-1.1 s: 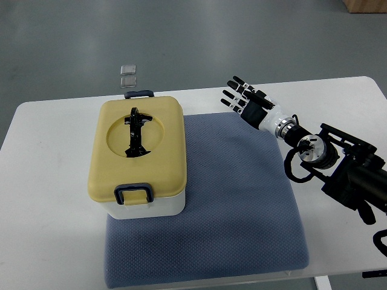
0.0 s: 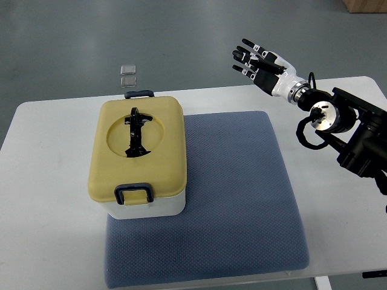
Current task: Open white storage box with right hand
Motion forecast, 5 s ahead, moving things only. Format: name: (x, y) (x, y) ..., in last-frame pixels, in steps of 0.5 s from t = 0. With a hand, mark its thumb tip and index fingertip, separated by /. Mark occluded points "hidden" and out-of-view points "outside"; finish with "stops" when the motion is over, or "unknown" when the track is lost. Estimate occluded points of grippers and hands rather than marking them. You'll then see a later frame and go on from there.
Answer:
yellow lid with black handle: (138, 147) (138, 147) (138, 147) (138, 147) (138, 147) (138, 147) (138, 147) (138, 147) (139, 147) (140, 135) (179, 107)
five-fingered robot hand: (235, 53)/(243, 40) (203, 66)/(185, 40) (171, 78)/(127, 39) (151, 97)/(89, 70) (158, 103)/(96, 85) (175, 110)/(116, 100) (166, 119)/(115, 112) (157, 128)/(113, 125) (146, 131)/(129, 134) (152, 110)/(135, 113) (191, 76)/(174, 76)

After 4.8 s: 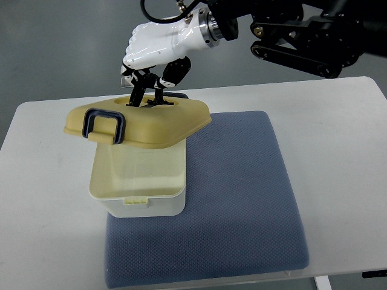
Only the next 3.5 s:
yellow lid with black handle: (138, 120) (240, 87) (256, 123) (244, 145) (245, 150) stops
five-fingered robot hand: (157, 85)/(138, 85) (240, 62)/(226, 62) (277, 100)/(262, 98) (262, 124)/(242, 120) (246, 115)/(218, 89) (232, 86)/(214, 45) (247, 65)/(237, 38) (265, 67)/(249, 54)

